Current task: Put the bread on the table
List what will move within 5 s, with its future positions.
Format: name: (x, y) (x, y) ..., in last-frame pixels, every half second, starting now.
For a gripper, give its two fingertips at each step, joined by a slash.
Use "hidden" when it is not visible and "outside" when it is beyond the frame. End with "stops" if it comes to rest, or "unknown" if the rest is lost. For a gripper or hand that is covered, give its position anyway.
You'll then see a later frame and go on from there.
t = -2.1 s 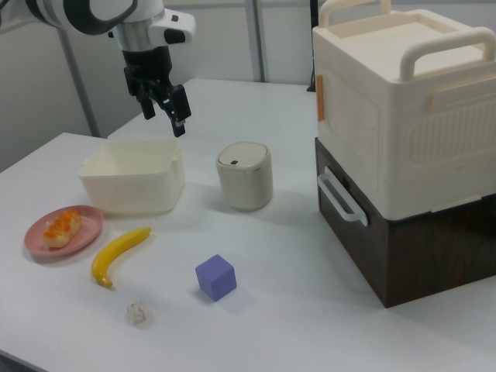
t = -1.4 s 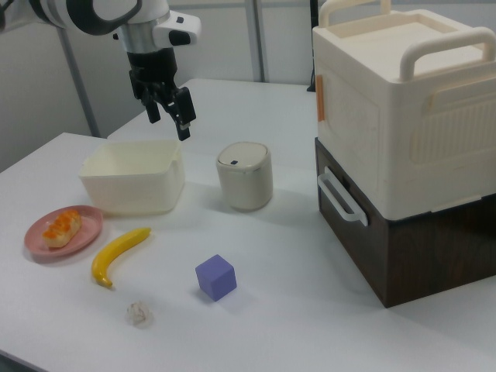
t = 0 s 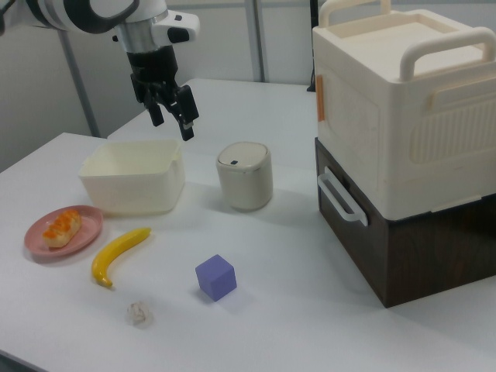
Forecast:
gripper: (188, 139)/(161, 126) (183, 146)/(155, 134) (181, 147)/(152, 135) (160, 165)/(133, 160) (121, 168)/(94, 169) (94, 196)/(68, 201) (63, 208)/(35, 216) (63, 228)/(35, 239) (69, 237)/(45, 248) (62, 239)/(42, 248) (53, 245)/(52, 245)

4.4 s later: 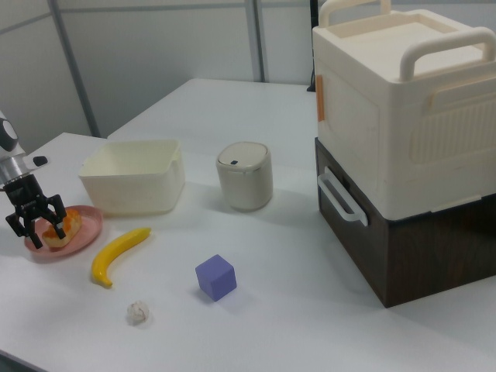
bread with orange topping: (62, 229) (66, 228) (70, 227) (73, 223) (76, 217) (78, 209) (90, 201) (111, 194) (133, 187) (152, 198) (170, 218)
gripper: (63, 239)/(41, 248) (53, 245)/(52, 245) (55, 243)/(55, 244) (61, 235)/(60, 235) (61, 227)/(60, 227) (67, 218)/(67, 218) (83, 200)/(82, 200) (97, 191)/(96, 191) (117, 193)/(117, 193) (139, 198)/(138, 198) (160, 222)/(159, 222)

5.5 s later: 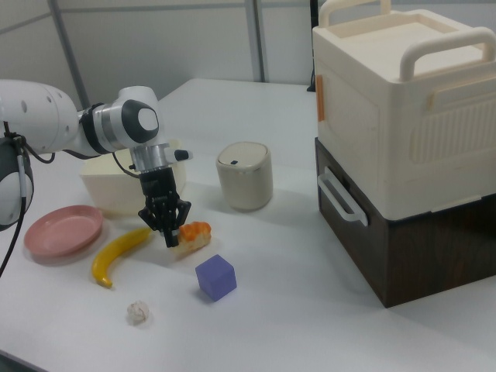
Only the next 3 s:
gripper: (176, 248)/(174, 248) (191, 237)/(163, 242) (203, 168)/(175, 166) (189, 127)/(163, 117) (190, 128)/(165, 113) (183, 131)/(159, 113) (176, 134)/(153, 116)

